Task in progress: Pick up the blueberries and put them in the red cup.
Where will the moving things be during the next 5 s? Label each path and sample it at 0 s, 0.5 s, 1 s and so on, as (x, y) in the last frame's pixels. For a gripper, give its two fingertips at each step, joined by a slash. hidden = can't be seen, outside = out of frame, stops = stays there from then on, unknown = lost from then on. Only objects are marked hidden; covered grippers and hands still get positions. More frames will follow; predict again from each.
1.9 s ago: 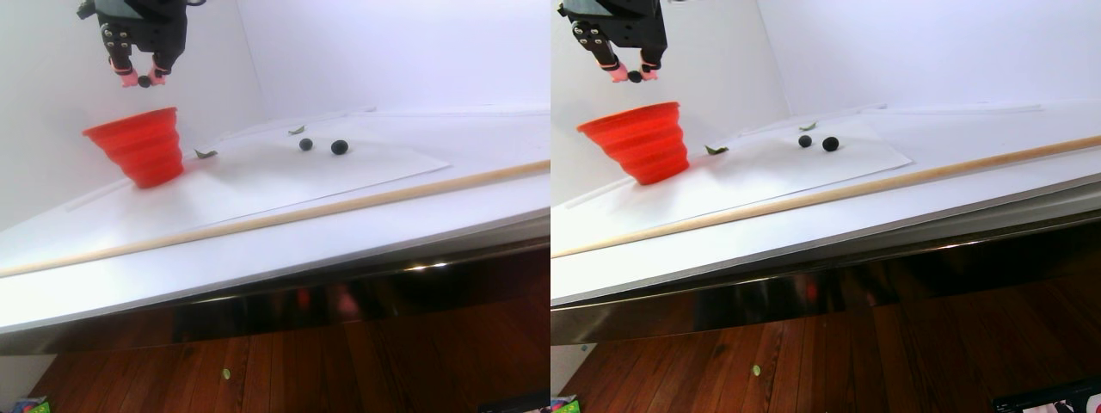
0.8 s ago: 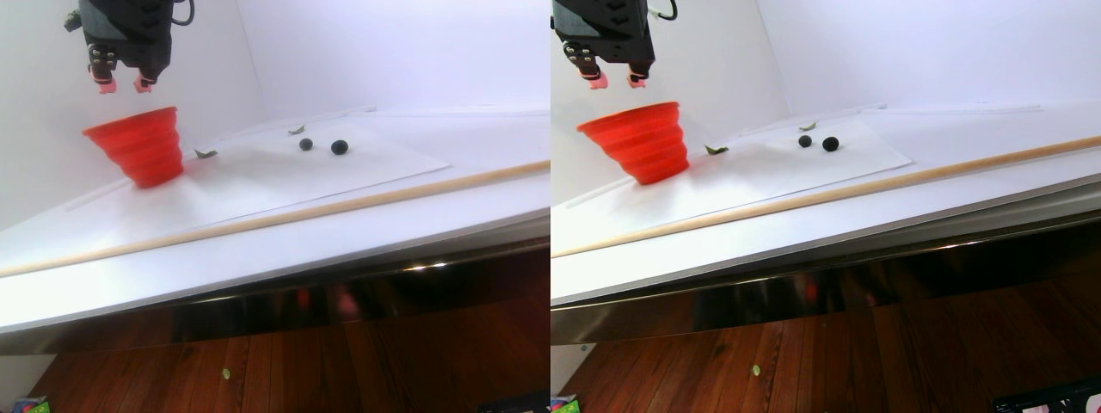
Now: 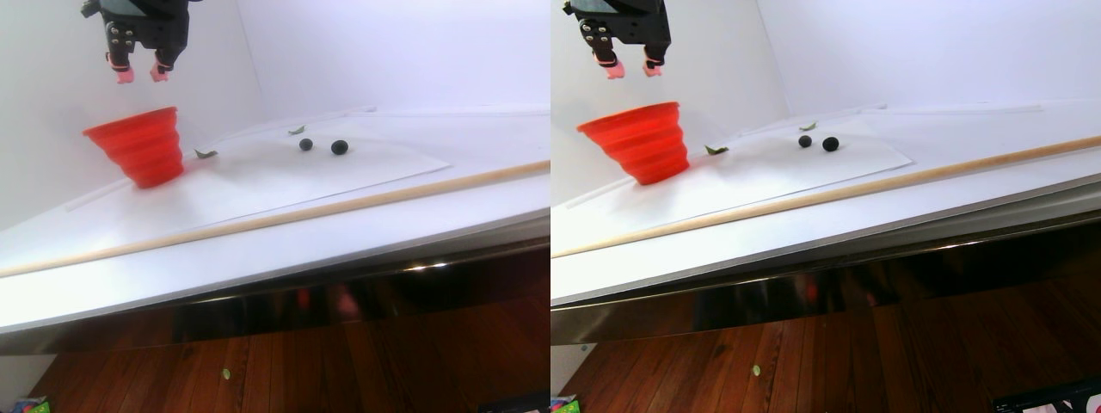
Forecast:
black gripper with pink tips: (126, 79)/(158, 77) (151, 84)/(183, 81) (176, 91)/(206, 87) (201, 103)/(229, 97) (227, 114)/(254, 106) (255, 118)/(281, 108) (272, 119)/(299, 108) (282, 119)/(309, 108) (291, 132)/(318, 122) (291, 138)/(318, 128) (292, 145)/(318, 134)

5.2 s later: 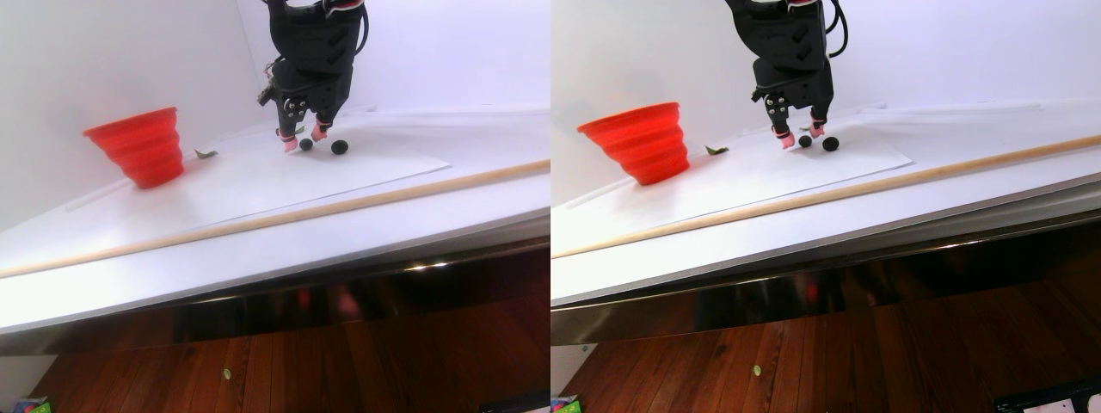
blueberry: (306, 145) (306, 145) (303, 140) (299, 136) (284, 120) (255, 103) (227, 100) (199, 92) (171, 86) (151, 88) (146, 96)
black gripper with pink tips: (292, 148)/(318, 136) (294, 151)/(318, 139) (292, 147)/(314, 136) (289, 143)/(310, 132) (273, 126)/(294, 117) (243, 107)/(267, 100) (215, 103)/(239, 98) (187, 94)/(211, 91) (159, 86)/(183, 85) (139, 88)/(163, 87) (128, 96)/(155, 94)

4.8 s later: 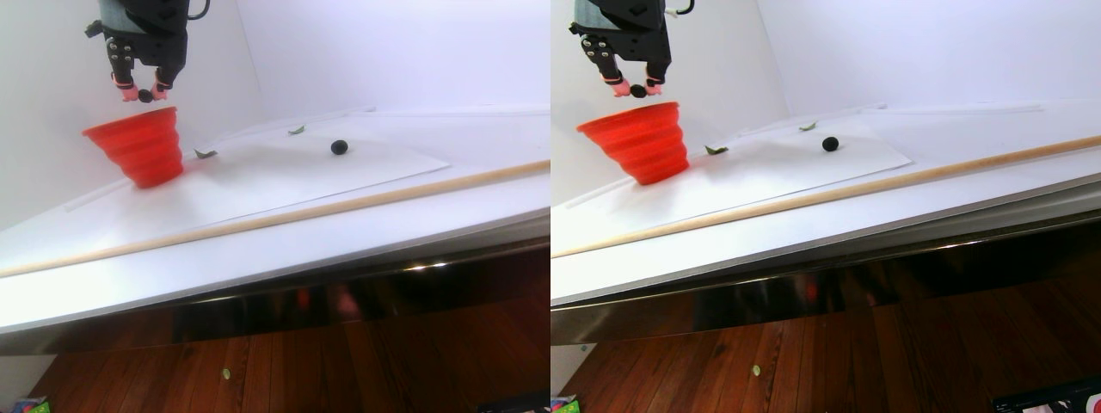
black gripper with pink tips: (132, 96)/(157, 95) (122, 94)/(152, 94) (114, 93)/(148, 92) (121, 89)/(153, 88) (141, 88)/(173, 86) (172, 97)/(202, 93) (202, 105)/(230, 99) (231, 110)/(258, 102) (255, 112)/(281, 102) (278, 119)/(305, 108) (299, 127)/(327, 116)

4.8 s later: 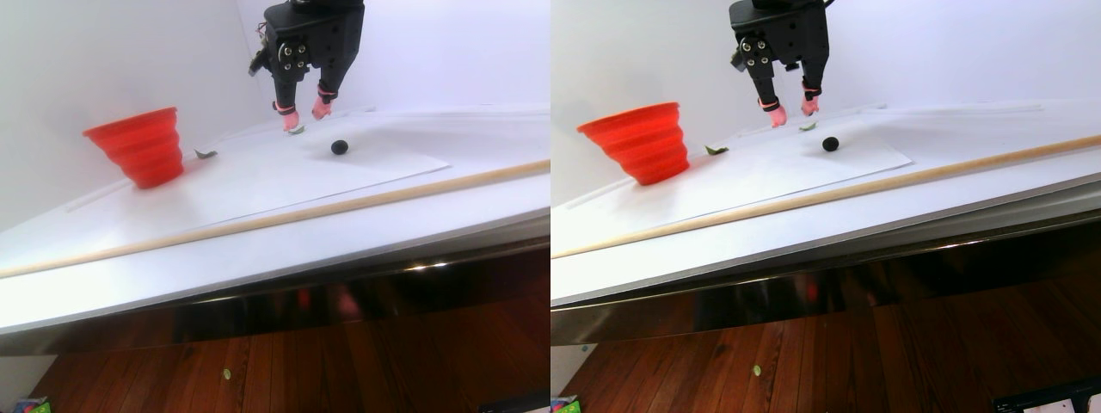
blueberry: (339, 146) (339, 146) (339, 146) (339, 146) (339, 146) (331, 141) (320, 134) (296, 129) (269, 124) (243, 116) (217, 106)
black gripper with pink tips: (292, 124)/(320, 114) (310, 131)/(338, 120) (319, 141)/(348, 128) (323, 151)/(352, 137) (325, 153)/(351, 139) (317, 147)/(343, 134) (307, 139)/(332, 127) (283, 133)/(308, 122) (255, 128)/(281, 119) (229, 119)/(255, 111) (204, 107)/(230, 102)

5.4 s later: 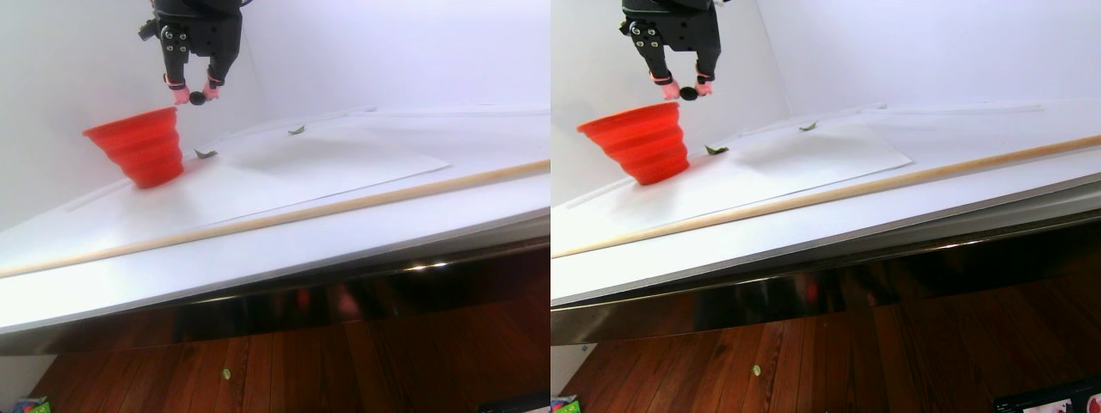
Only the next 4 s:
blueberry: (196, 98) (175, 90) (155, 84) (143, 88) (136, 93) hidden hidden hidden hidden
black gripper with pink tips: (184, 98)/(210, 95) (161, 90)/(189, 87) (141, 84)/(169, 83) (129, 88)/(157, 86) (122, 91)/(150, 91) (117, 93)/(150, 93) (118, 95)/(151, 95) (134, 93)/(167, 93) (160, 87)/(194, 88)

